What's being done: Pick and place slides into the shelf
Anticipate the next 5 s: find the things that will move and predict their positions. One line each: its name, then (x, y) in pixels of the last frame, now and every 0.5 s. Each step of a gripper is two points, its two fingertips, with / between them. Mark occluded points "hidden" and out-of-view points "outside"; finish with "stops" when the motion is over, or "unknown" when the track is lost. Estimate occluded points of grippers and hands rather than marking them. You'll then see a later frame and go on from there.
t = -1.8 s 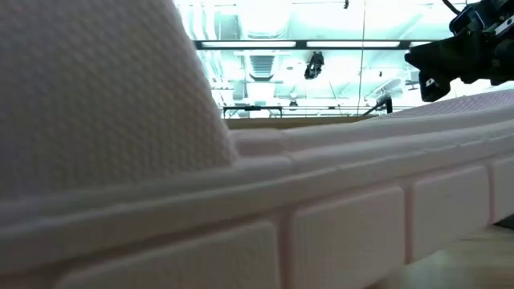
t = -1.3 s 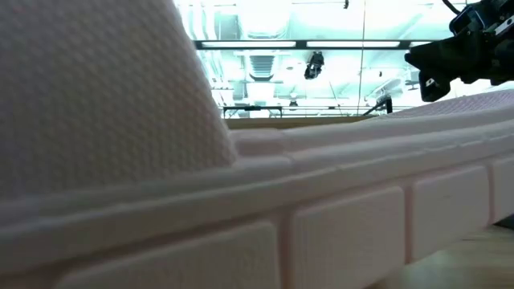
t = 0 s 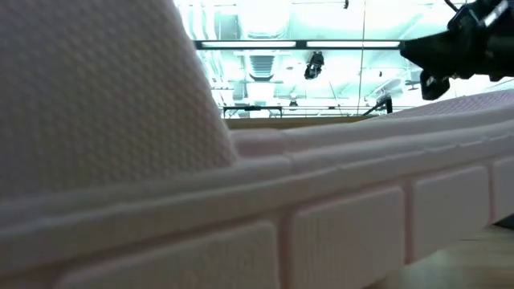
pink slide sandal: (205, 169) (205, 169) (205, 169) (205, 169) (205, 169) (206, 168) (213, 167) (220, 165) (213, 169) (206, 169) (204, 166)
black slide sandal: hidden hidden hidden hidden hidden hidden hidden (500, 144) hidden hidden (403, 88)
robot's right gripper: (403, 47)/(400, 51) outside/(411, 2) outside/(390, 5) (442, 27)/(447, 43) outside outside outside outside outside (496, 59)/(496, 59) (365, 109)/(365, 109)

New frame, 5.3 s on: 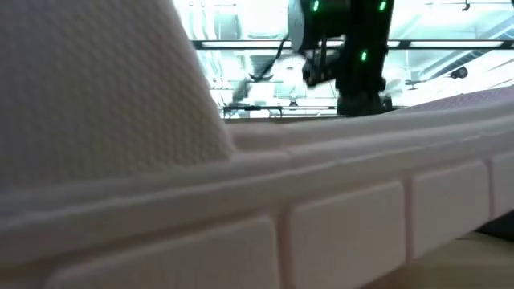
black slide sandal: (501, 226) (501, 226) (501, 226) (501, 226) (500, 182) (470, 80) (353, 88) (293, 120) hidden hidden hidden
robot's right gripper: (352, 135)/(352, 134) (358, 169)/(356, 159) (377, 133)/(382, 124) (467, 106)/(439, 102) (483, 187)/(454, 160) (435, 125)/(435, 125) (305, 95)/(305, 95) (306, 144)/(307, 142) (314, 163)/(316, 150) (316, 153)/(321, 140) (328, 171)/(335, 161)

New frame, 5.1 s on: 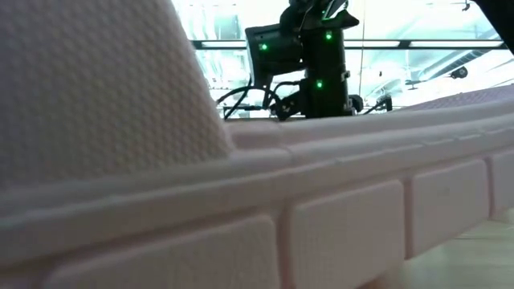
robot's right gripper: (332, 173)/(339, 164) (327, 156)/(335, 149) (271, 132)/(273, 132) (289, 151)/(289, 151) (297, 183)/(297, 183) (304, 183)/(304, 183) (308, 159)/(308, 159) (401, 178)/(402, 178) (386, 189)/(386, 188) (331, 161)/(332, 161) (308, 196)/(309, 195)

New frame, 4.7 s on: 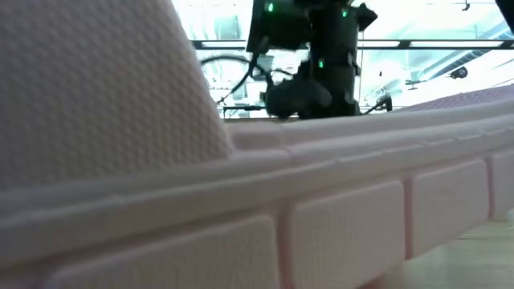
pink slide sandal: (203, 165) (203, 165) (203, 165) (203, 165) (203, 165) (195, 163) (183, 160) (171, 157) (168, 158) (155, 165) (127, 174)
robot's right gripper: (321, 187)/(321, 187) (313, 191)/(313, 191) (305, 148)/(306, 148) (269, 107)/(270, 113) (216, 84)/(217, 90) (233, 107)/(232, 110) (242, 139)/(234, 135) (221, 148)/(218, 137) (210, 165)/(206, 155) (197, 129)/(197, 129) (237, 126)/(238, 126)

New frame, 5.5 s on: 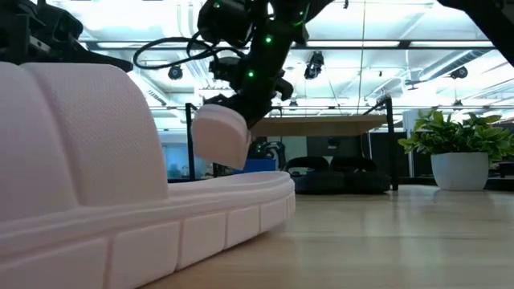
pink slide sandal: (100, 183) (100, 183) (100, 183) (100, 183) (100, 183) (100, 183) (100, 183) (100, 183) (100, 183) (99, 181) (159, 172)
pink slide sandal: (220, 136) (225, 160) (227, 174) (226, 174) (221, 175) (220, 176) (220, 177) (220, 177) (220, 177) hidden hidden
robot's right gripper: (239, 132)/(240, 132) (236, 153)/(244, 150) (233, 152)/(246, 148) (249, 162)/(251, 160) (247, 194)/(247, 194) (226, 185)/(226, 185) (220, 177)/(220, 177) (141, 86)/(164, 131) (124, 37)/(169, 129) outside/(49, 155) (37, 103)/(39, 106)

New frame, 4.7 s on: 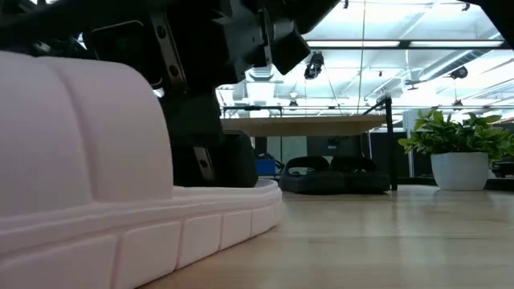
pink slide sandal: (99, 179) (199, 168) (273, 164) (329, 167) (292, 183) (292, 183) (285, 183) (277, 184) (269, 184) (277, 170) (276, 147)
robot's right gripper: outside/(37, 141) (122, 110)/(123, 111) (266, 119)/(266, 119) (282, 148)/(296, 153) (271, 122)/(291, 123) (307, 131)/(288, 117) (291, 151)/(265, 133) (275, 159)/(256, 147) (252, 149)/(249, 146) (251, 124)/(251, 124) (276, 118)/(276, 118)

